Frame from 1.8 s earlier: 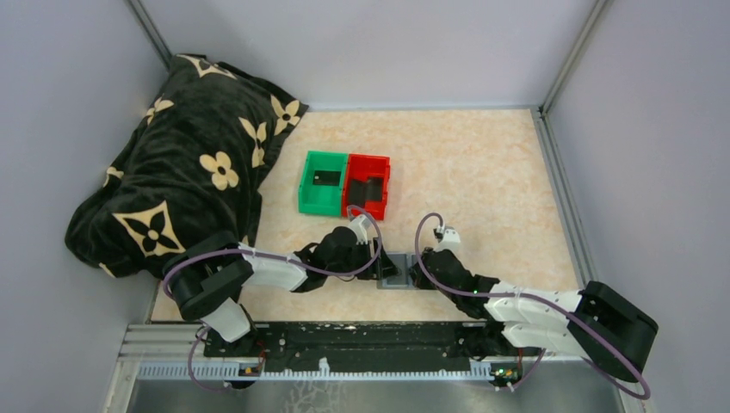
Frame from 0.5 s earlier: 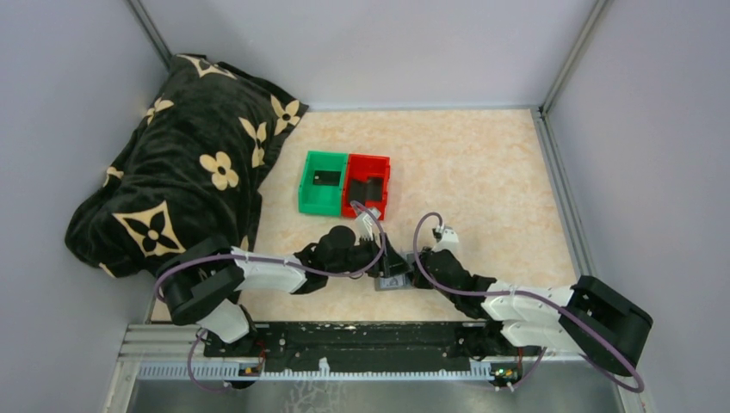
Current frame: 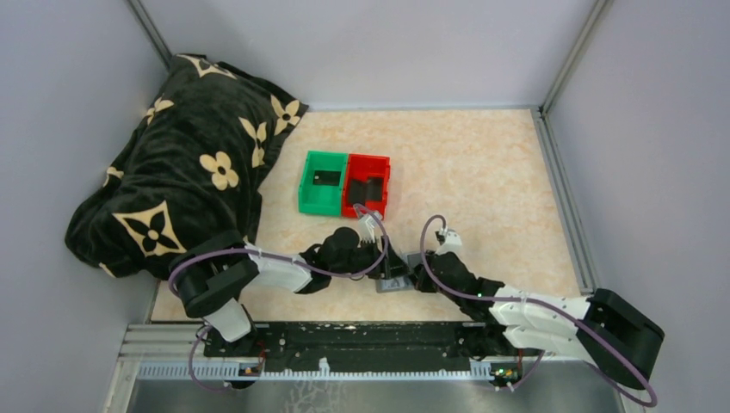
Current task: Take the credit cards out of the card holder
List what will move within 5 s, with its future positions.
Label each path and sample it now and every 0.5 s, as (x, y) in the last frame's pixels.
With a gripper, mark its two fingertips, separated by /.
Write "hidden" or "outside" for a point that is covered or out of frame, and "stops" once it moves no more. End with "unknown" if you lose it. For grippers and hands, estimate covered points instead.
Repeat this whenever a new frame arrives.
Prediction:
silver credit card: (392, 274) (392, 274) (392, 274) (393, 273) (394, 272) (396, 272) (396, 272) (397, 273) (406, 266) (407, 245) (391, 193)
robot's left gripper: (402, 270)/(413, 271) (407, 266)/(418, 267) (411, 265)/(422, 268) (391, 269)/(391, 269) (384, 279)/(384, 279) (388, 278)/(388, 278) (388, 278)/(388, 278) (387, 278)/(387, 278) (386, 278)/(386, 278) (382, 271)/(390, 272) (361, 254)/(368, 256)
robot's right gripper: (408, 273)/(408, 273) (413, 272)/(413, 272) (429, 258)/(431, 259) (409, 264)/(409, 264) (406, 266)/(406, 266) (405, 267)/(411, 267) (398, 271)/(404, 271) (401, 274)/(401, 274) (407, 269)/(407, 269) (414, 260)/(414, 260) (395, 196)/(395, 196)

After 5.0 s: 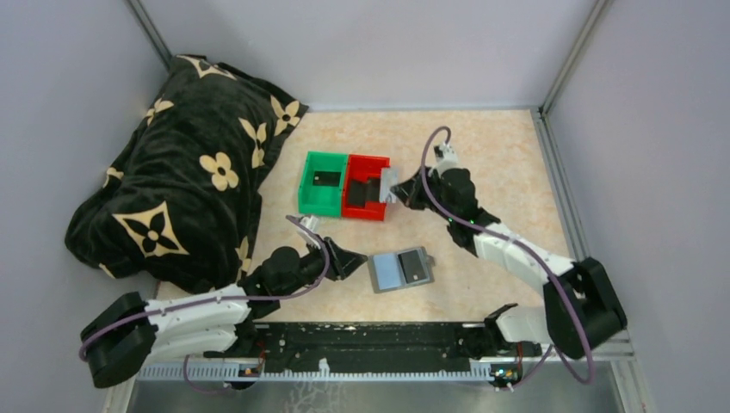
silver credit card: (389, 185) (376, 185) (363, 186) (359, 188) stops
robot's left gripper: (358, 253)/(365, 255) (332, 249)/(340, 249) (327, 253)/(335, 253) (326, 255)/(334, 255) (329, 257)/(338, 257) (352, 260)/(361, 261) (385, 267)/(398, 272) (392, 272)/(405, 275) (377, 269)/(390, 269) (373, 263)/(388, 263) (383, 260)/(400, 260)
robot's right gripper: (392, 188)/(392, 188) (366, 172)/(366, 172) (359, 187)/(359, 187) (349, 182)/(359, 184) (349, 170)/(360, 170) (407, 200)/(407, 200) (436, 249)/(436, 249) (435, 275)/(435, 275) (427, 277)/(427, 277) (423, 275)/(423, 275) (419, 269)/(419, 269)

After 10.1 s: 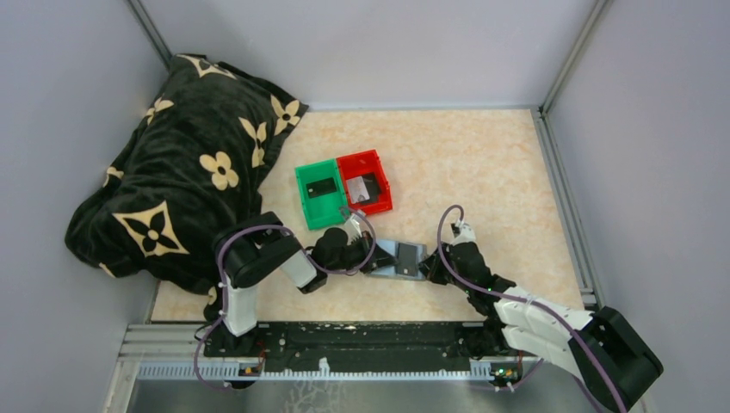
black credit card: (406, 259) (403, 260) (400, 261) (394, 260) (387, 251) (376, 230) (367, 199) (366, 185) stops
robot's left gripper: (400, 262)/(400, 262) (395, 263)/(395, 263) (393, 264)/(393, 264) (385, 263)/(385, 263) (378, 251)/(378, 251) (370, 236)/(370, 236) (359, 180)/(359, 180) (356, 170)/(356, 170) (360, 174)/(362, 172) (356, 164)/(364, 161) (373, 234)/(381, 234)

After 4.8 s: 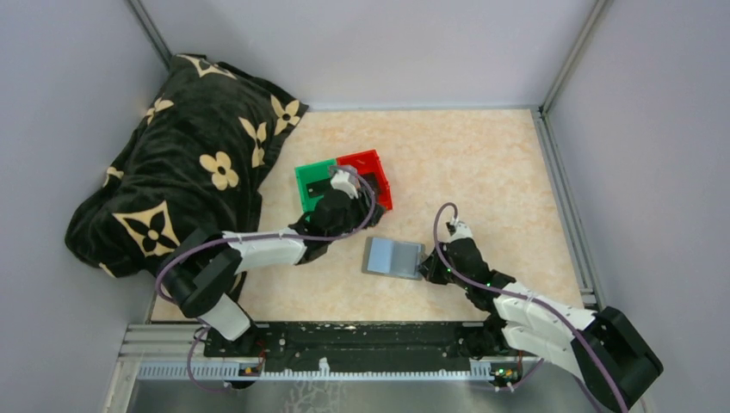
robot's left gripper: (375, 207)/(383, 207) (358, 249)/(366, 249) (357, 250)/(364, 250) (355, 253)/(362, 253) (350, 251)/(359, 251) (376, 250)/(376, 250) stops
robot's right gripper: (417, 267)/(417, 267) (413, 266)/(413, 266) (406, 259)/(406, 259) (391, 255)/(391, 255) (380, 251)/(380, 251) (398, 260)/(405, 260) (408, 266)/(416, 267) (407, 267)/(410, 267) (408, 268)/(408, 268) (401, 265)/(406, 265) (397, 264)/(403, 264)

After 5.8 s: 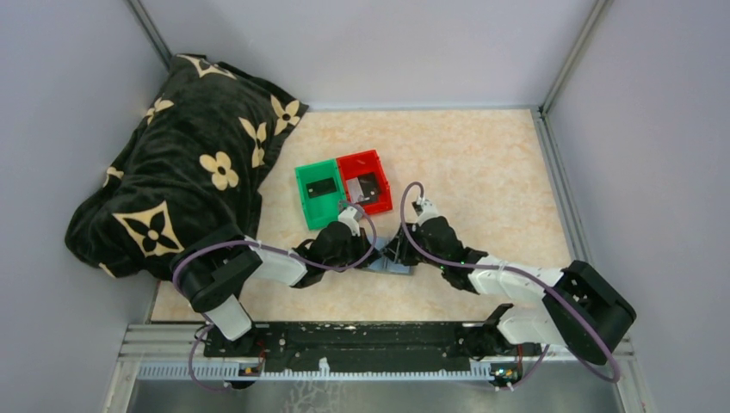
grey card holder: (384, 254) (372, 257) (365, 259) (363, 259) (362, 259) (366, 259) stops
dark grey credit card: (391, 250) (369, 253) (357, 254) stops
robot's left gripper: (380, 255)/(380, 255) (369, 256)/(369, 256) (345, 252)/(345, 252) (342, 248)/(342, 248) (342, 244)/(342, 244) (343, 251)/(343, 251) (351, 258)/(351, 258) stops
robot's right gripper: (381, 250)/(386, 250) (375, 251)/(383, 251) (376, 255)/(383, 255) (372, 266)/(379, 265) (381, 268)/(387, 268) (389, 258)/(394, 258) (381, 259)/(386, 258) (374, 251)/(378, 250) (367, 260)/(371, 260) (364, 260)/(368, 260) (359, 260)/(363, 260)

